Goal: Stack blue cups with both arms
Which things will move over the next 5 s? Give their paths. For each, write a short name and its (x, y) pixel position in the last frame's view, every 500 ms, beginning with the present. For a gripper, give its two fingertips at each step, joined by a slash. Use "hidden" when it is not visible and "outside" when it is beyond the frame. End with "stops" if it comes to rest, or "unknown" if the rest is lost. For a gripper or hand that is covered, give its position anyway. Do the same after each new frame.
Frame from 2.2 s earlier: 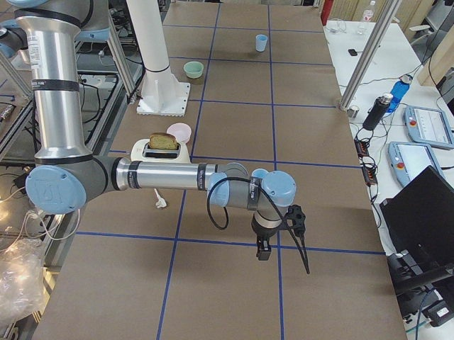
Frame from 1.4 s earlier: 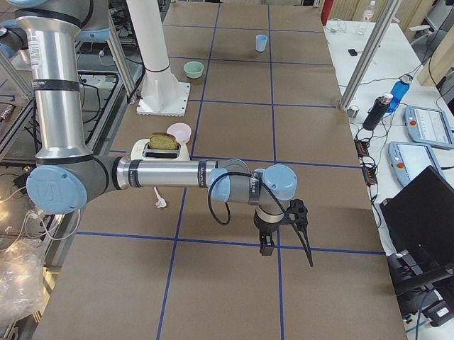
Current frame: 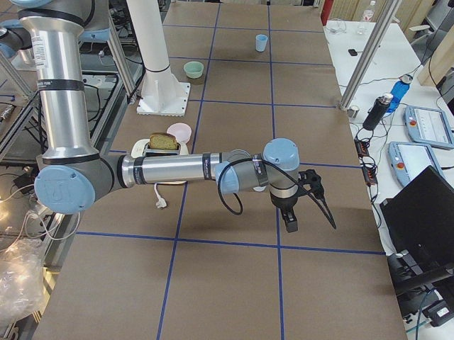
light blue cup: (261, 43) (261, 43) (261, 43) (263, 43) (263, 43) (263, 42) (260, 58) (257, 73) (253, 89) (250, 92) (246, 95)
robot's left gripper: (258, 12)/(255, 17) (257, 30)/(255, 36) (256, 40)/(254, 46) (254, 46)/(254, 47) (254, 46)/(254, 46) (254, 44)/(254, 44) (260, 55)/(260, 55) (256, 75)/(256, 75) (246, 88)/(246, 88) (240, 93)/(240, 93) (238, 94)/(238, 95)

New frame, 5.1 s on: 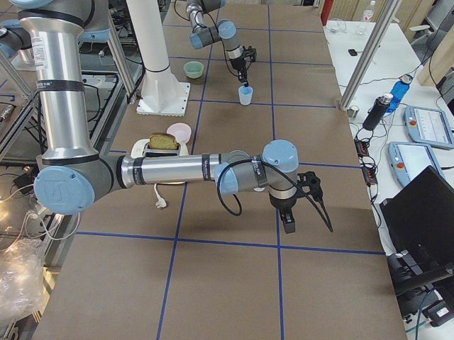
light blue cup: (260, 180) (260, 180) (260, 180) (260, 180) (260, 180) (260, 180) (260, 180) (260, 180) (260, 180) (266, 160) (272, 138)
robot's left gripper: (238, 95)/(238, 95) (239, 86)/(238, 92) (252, 61)/(250, 69) (265, 26)/(261, 34) (257, 6)/(254, 12) (245, 1)/(243, 7) (244, 1)/(242, 6) stops
robot's right gripper: (281, 206)/(288, 229) (282, 204)/(289, 228) (290, 190)/(298, 213) (291, 166)/(300, 186) (282, 164)/(290, 184) (266, 173)/(273, 192) (257, 175)/(265, 192) (261, 176)/(268, 193) (262, 182)/(267, 193) (265, 180)/(265, 180) (275, 148)/(275, 148)

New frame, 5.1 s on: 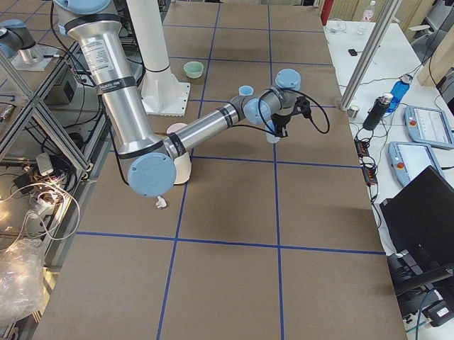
light blue cup: (274, 132) (261, 111) (249, 91) (243, 80) (243, 83) (245, 88) (246, 93) stops
robot's right gripper: (276, 134)/(276, 135) (265, 98)/(265, 98) (248, 83)/(248, 83) (240, 82)/(240, 82) (243, 83)/(243, 83) (245, 87)/(245, 88) (246, 90)/(246, 93) (257, 82)/(257, 94) (287, 100)/(291, 113) (298, 151)/(307, 167) (284, 197)/(288, 218)

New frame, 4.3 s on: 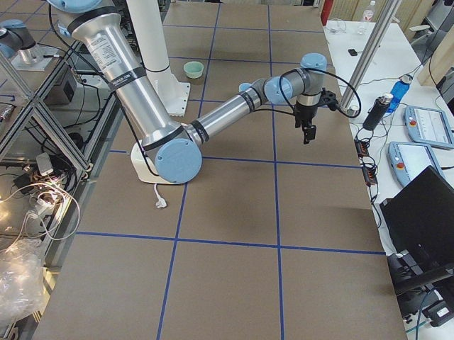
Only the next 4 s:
robot's right gripper: (297, 128)/(305, 143) (290, 182)/(297, 201) (272, 218)/(274, 241) (251, 239)/(251, 264) (253, 235)/(253, 260) (253, 224)/(253, 249) (250, 222)/(250, 247) stops

